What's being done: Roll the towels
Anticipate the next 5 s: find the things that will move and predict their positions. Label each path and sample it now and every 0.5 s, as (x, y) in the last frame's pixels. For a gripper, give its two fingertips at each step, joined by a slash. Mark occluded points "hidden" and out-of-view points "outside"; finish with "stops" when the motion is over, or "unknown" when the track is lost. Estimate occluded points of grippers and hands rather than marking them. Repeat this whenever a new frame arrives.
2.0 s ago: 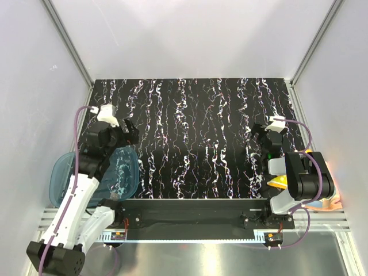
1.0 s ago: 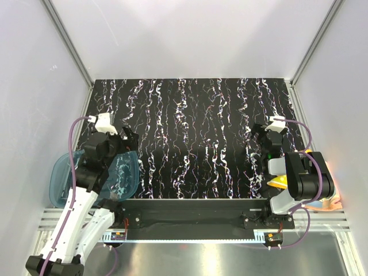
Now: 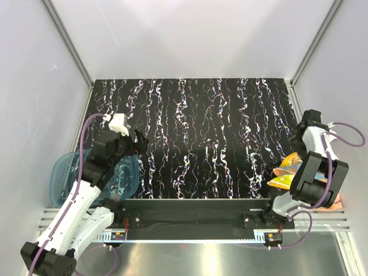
orange polka-dot towel: (313, 187) (313, 187) (311, 185) (281, 139) (243, 155) (239, 155) (239, 155) (239, 155) (237, 155) stops
yellow patterned towel: (295, 177) (295, 177) (290, 175) (248, 109) (205, 141) (204, 143) (204, 143) (208, 132) (235, 75) (256, 89) (256, 89)
robot's right gripper: (295, 150)/(306, 165) (291, 151)/(299, 160) (293, 153)/(293, 153) (266, 86)/(266, 86) (229, 119)/(242, 129) (218, 137)/(235, 143) (217, 142)/(226, 144) (208, 135)/(208, 135) (274, 52)/(283, 67) (232, 128)/(246, 136) (230, 163)/(237, 165)

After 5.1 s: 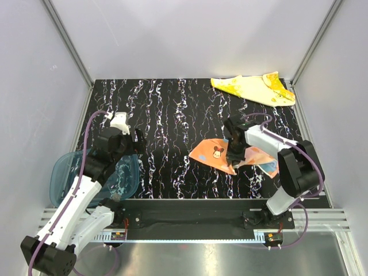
orange polka-dot towel: (235, 156) (225, 156) (225, 156) (225, 156) (225, 157) (208, 158) (198, 159) (197, 159) (196, 160) (195, 163) (194, 167)
robot's left gripper: (125, 140)/(146, 141) (127, 141)/(147, 141) (162, 142)/(180, 144) (174, 142)/(189, 143) (185, 141)/(185, 141) (165, 133)/(165, 133) (156, 146)/(156, 146) (153, 145)/(153, 145) (152, 144)/(152, 144) (149, 144)/(149, 145) (147, 144)/(147, 144)
robot's right gripper: (229, 166)/(230, 166) (189, 167)/(207, 167) (225, 142)/(244, 147) (228, 151)/(247, 156) (229, 151)/(248, 155) (232, 143)/(250, 148) (225, 130)/(240, 133) (228, 135)/(231, 136) (229, 136)/(229, 136) (220, 185)/(231, 185) (226, 166)/(245, 174)

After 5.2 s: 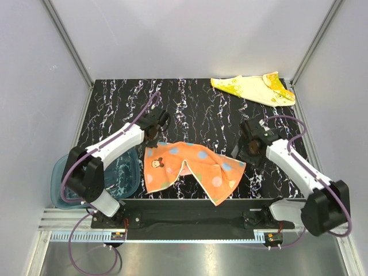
orange polka-dot towel: (194, 169) (194, 169) (193, 169) (196, 164) (208, 165) (213, 158) stops
robot's left gripper: (147, 145)/(147, 145) (147, 145)/(147, 145) (147, 145)/(147, 145) (150, 140)/(151, 140) (153, 141)/(153, 141) (158, 141)/(158, 141) (150, 132)/(166, 132) (154, 162)/(170, 162) (157, 178)/(173, 178) (155, 182)/(168, 181) (156, 181)/(166, 180)
robot's right gripper: (236, 158)/(252, 166) (237, 163)/(246, 168) (241, 165)/(241, 166) (248, 146)/(248, 146) (274, 142)/(274, 142) (263, 131)/(263, 131) (253, 120)/(270, 127) (254, 139)/(272, 148) (249, 136)/(265, 146) (246, 136)/(262, 146) (246, 139)/(262, 149)

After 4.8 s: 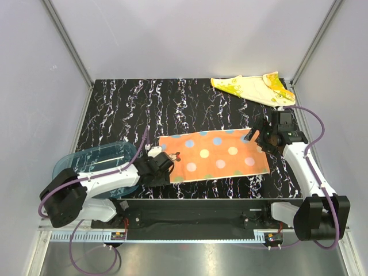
orange polka-dot towel: (213, 156) (213, 156) (212, 156) (209, 155) (209, 155) (209, 155) (208, 154) (208, 149) (207, 141) (206, 134) (203, 142)
robot's left gripper: (155, 182)/(167, 181) (159, 180)/(165, 179) (159, 179)/(160, 179) (154, 170)/(154, 170) (155, 167)/(155, 167) (155, 165)/(156, 165) (155, 165)/(155, 165) (155, 163)/(155, 163) (155, 148)/(155, 148) (156, 140)/(156, 140) (151, 154)/(151, 154)
robot's right gripper: (246, 139)/(262, 148) (246, 139)/(262, 149) (246, 142)/(261, 153) (255, 157)/(269, 169) (253, 171)/(263, 179) (255, 175)/(256, 177) (256, 174)/(256, 174) (257, 160)/(257, 160) (258, 143)/(258, 143) (257, 137)/(257, 137) (251, 157)/(259, 162)

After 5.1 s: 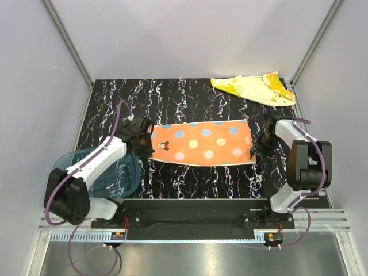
orange polka-dot towel: (202, 144) (202, 144) (202, 144) (202, 145) (201, 144) (201, 138) (201, 133) (200, 130) stops
robot's left gripper: (151, 155)/(151, 155) (151, 155)/(151, 155) (151, 155)/(151, 155) (150, 157)/(150, 156) (149, 158)/(149, 158) (152, 141)/(152, 141) (148, 134)/(148, 134) (149, 126)/(149, 126) (150, 120)/(151, 120) (141, 119)/(154, 116) (134, 117)/(149, 113)
robot's right gripper: (251, 159)/(259, 163) (255, 160)/(258, 162) (253, 162)/(256, 164) (254, 162)/(254, 162) (256, 153)/(256, 153) (254, 134)/(254, 134) (252, 125)/(252, 125) (250, 123)/(250, 123) (249, 120)/(249, 120) (247, 116)/(255, 121) (252, 111)/(265, 120)

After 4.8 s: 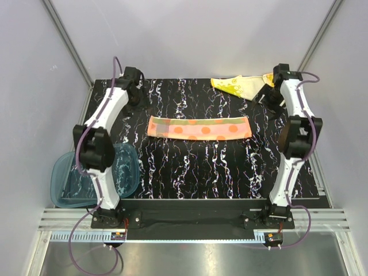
orange polka-dot towel: (200, 129) (200, 129) (202, 130) (209, 131) (211, 132) (210, 132) (208, 133) (206, 135) (203, 138) (200, 142) (197, 142)
robot's left gripper: (133, 116)/(148, 112) (155, 127)/(166, 125) (154, 141)/(163, 139) (151, 148)/(160, 145) (161, 126)/(170, 124) (162, 138)/(171, 136) (161, 139)/(169, 137) (157, 139)/(165, 137) (154, 139)/(161, 137) (151, 141)/(160, 138) (141, 122)/(159, 119)
robot's right gripper: (254, 110)/(268, 120) (240, 124)/(240, 124) (243, 141)/(243, 141) (257, 145)/(258, 146) (234, 133)/(235, 133) (196, 134)/(196, 134) (176, 146)/(176, 146) (196, 145)/(196, 145) (226, 148)/(226, 148) (253, 148)/(256, 150) (248, 149)/(258, 157)

